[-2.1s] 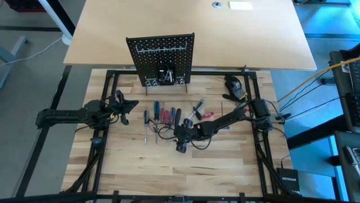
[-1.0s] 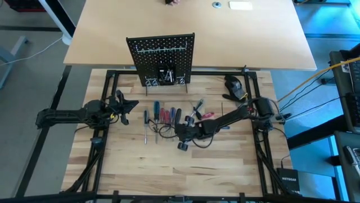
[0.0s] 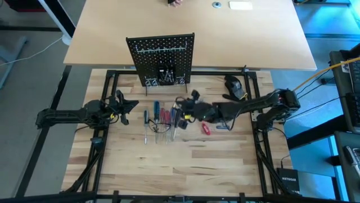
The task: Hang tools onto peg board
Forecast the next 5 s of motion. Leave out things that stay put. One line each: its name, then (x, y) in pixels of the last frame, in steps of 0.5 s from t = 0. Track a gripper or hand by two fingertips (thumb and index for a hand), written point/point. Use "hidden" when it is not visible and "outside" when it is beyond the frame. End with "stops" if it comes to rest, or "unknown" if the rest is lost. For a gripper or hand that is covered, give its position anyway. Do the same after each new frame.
human hand: (170, 5)/(175, 7) (170, 5)/(175, 7) (173, 3)/(178, 6) (175, 3)/(180, 5) (177, 4)/(182, 6) (179, 4)/(184, 7) stops
robot's right gripper: (173, 107)/(175, 102) (171, 81)/(174, 77) (168, 74)/(171, 71) (167, 77)/(173, 70) (181, 105)/(185, 97) (184, 121)/(188, 115) (184, 122)/(190, 118) (187, 122)/(193, 117) (186, 119)/(193, 116) (187, 125)/(193, 121) (179, 117)/(185, 112)

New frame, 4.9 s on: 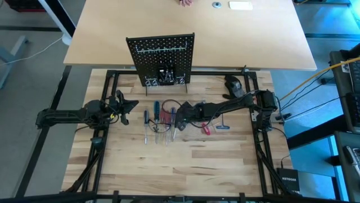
gray and blue screwdriver: (197, 111) (198, 111) (199, 112) (213, 127) (215, 128) (215, 128) (216, 124) (218, 120) hidden (178, 111) (174, 110)
red T-handle hex key: (208, 128) (208, 128) (208, 128) (217, 137) stops
robot's left gripper: (139, 102)/(139, 102) (139, 102)/(139, 102) (139, 102)/(139, 102) (139, 102)/(139, 102) (139, 102)/(139, 102) (139, 102)/(139, 102) (139, 102)/(139, 102) (139, 102)/(139, 102) (139, 102)/(139, 102) (139, 100)/(140, 105) (147, 99)/(147, 106)
robot's right gripper: (180, 119)/(186, 115) (182, 116)/(187, 112) (182, 122)/(187, 117) (191, 128)/(195, 122) (196, 128)/(199, 122) (204, 125)/(207, 119) (205, 122)/(206, 119) (209, 118)/(209, 117) (201, 109)/(201, 108) (185, 107)/(186, 106) (179, 108)/(179, 107)

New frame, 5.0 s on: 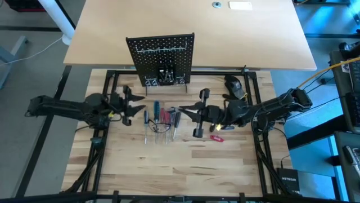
gray and blue screwdriver: (174, 110) (173, 116) (169, 120) (169, 120) (169, 120) (167, 118) (162, 111) (164, 109) (164, 111) (164, 114) (165, 115)
robot's left gripper: (147, 99)/(147, 106) (167, 117)/(166, 124) (169, 116)/(168, 123) (171, 118)/(170, 125) (170, 120)/(169, 125) (166, 114)/(167, 119) (154, 108)/(155, 112) (155, 106)/(155, 111) (156, 112)/(156, 117) stops
robot's right gripper: (179, 108)/(179, 107) (178, 115)/(178, 114) (174, 119)/(174, 118) (174, 119)/(174, 118) (174, 120)/(174, 118) (175, 126)/(175, 117) (191, 127)/(192, 115) (181, 127)/(183, 116) (177, 120)/(178, 112) (180, 117)/(180, 112) (181, 115)/(181, 112)

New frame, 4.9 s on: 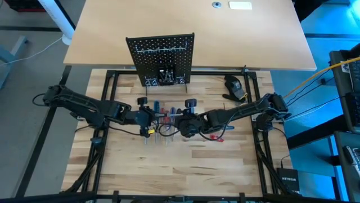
gray and blue screwdriver: (164, 115) (166, 116) (166, 117) (169, 114) (178, 90) (183, 66) (178, 46) stops
human hand: outside outside outside (316, 32)/(317, 37) (286, 14)/(288, 18) (258, 2)/(260, 6) (239, 3)/(241, 8) (232, 1)/(237, 3) outside outside outside
robot's left gripper: (156, 113)/(156, 117) (156, 113)/(156, 117) (156, 112)/(157, 117) (153, 107)/(154, 115) (139, 96)/(143, 104) stops
robot's right gripper: (181, 115)/(181, 112) (179, 117)/(179, 115) (179, 117)/(179, 116) (185, 114)/(185, 113) (197, 97)/(198, 96) (189, 79)/(190, 79) (179, 61)/(179, 60) (179, 58)/(180, 58) (179, 60)/(179, 59) (178, 61)/(182, 59) (179, 66)/(184, 63)

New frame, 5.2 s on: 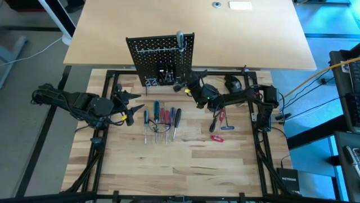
large black screwdriver: (177, 121) (177, 121) (177, 121) (177, 121) (177, 121) (177, 121) (177, 121) (177, 121) (178, 122) (186, 123) (196, 128)
robot's left gripper: (141, 96)/(144, 104) (141, 97)/(144, 105) (141, 97)/(144, 105) (142, 99)/(145, 108) (145, 113)/(147, 121) (152, 117)/(153, 125) (161, 122)/(162, 130) stops
robot's right gripper: (179, 68)/(185, 66) (179, 83)/(185, 78) (178, 110)/(183, 102) (179, 136)/(180, 126) (181, 136)/(183, 126) (182, 132)/(185, 123) (179, 132)/(181, 124) (174, 132)/(176, 123) (174, 130)/(176, 122) (179, 129)/(180, 120) (186, 138)/(189, 130)

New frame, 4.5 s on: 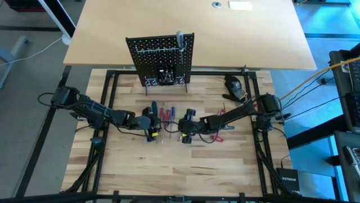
large black screwdriver: (186, 123) (196, 128) (206, 133) (209, 134) (209, 134) hidden hidden (211, 133) (207, 133) (202, 134) (200, 131)
human hand: outside outside outside outside outside outside outside outside outside (260, 1)/(263, 3) (273, 2)/(277, 6)
robot's right gripper: (179, 129)/(180, 120) (186, 138)/(189, 130) (185, 135)/(188, 127) (189, 134)/(192, 126) (201, 144)/(207, 138) (203, 145)/(209, 139) (208, 146)/(215, 140) (209, 148)/(215, 143) (209, 147)/(212, 145) (209, 146)/(210, 145) (210, 142)/(210, 142)

